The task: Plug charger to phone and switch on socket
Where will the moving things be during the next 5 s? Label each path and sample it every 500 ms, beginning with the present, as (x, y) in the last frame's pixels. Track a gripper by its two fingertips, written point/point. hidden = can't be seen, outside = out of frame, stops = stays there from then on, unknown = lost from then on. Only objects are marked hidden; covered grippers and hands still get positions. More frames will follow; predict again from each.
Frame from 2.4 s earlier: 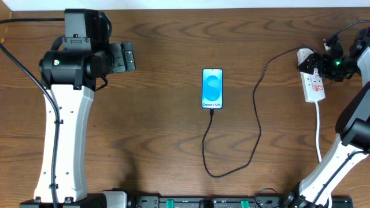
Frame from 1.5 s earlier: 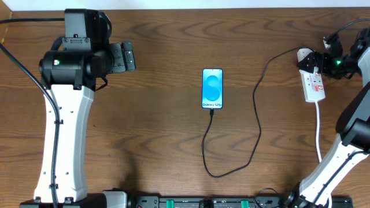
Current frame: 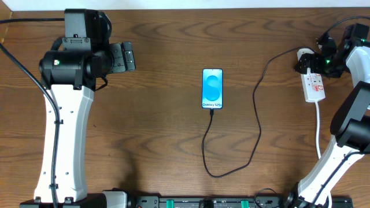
robot's right gripper: (296, 68)/(318, 71) (294, 67)/(316, 71) (294, 67)/(316, 71) (294, 67)/(317, 71) (294, 67)/(317, 71) (294, 65)/(317, 70) (296, 67)/(319, 71) (295, 66)/(317, 71) (294, 67)/(317, 73) (294, 66)/(316, 73) (300, 60)/(323, 69)

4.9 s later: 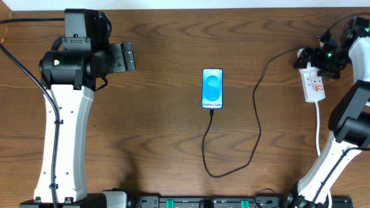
robot's left gripper: (96, 59)/(129, 56) (96, 59)/(129, 56) (96, 59)/(129, 56) (96, 59)/(129, 56) (96, 59)/(129, 56) (96, 59)/(129, 56) (100, 52)/(134, 51) (89, 74)/(125, 71) (87, 103)/(122, 100) (102, 110)/(134, 110) (108, 117)/(138, 117)
robot's right gripper: (296, 64)/(319, 73) (313, 47)/(340, 56) (306, 40)/(333, 47) stops

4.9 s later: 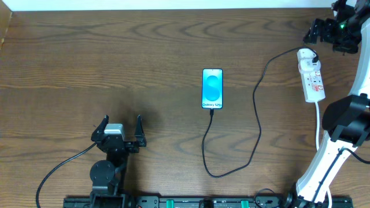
robot's right gripper: (306, 40)/(333, 47) (306, 40)/(333, 47) (306, 40)/(333, 47) (306, 40)/(334, 47) (284, 38)/(311, 41) (252, 63)/(278, 60) (262, 67)/(292, 62) (270, 97)/(303, 92) (273, 115)/(306, 112) (276, 116)/(309, 114) (277, 116)/(310, 114)

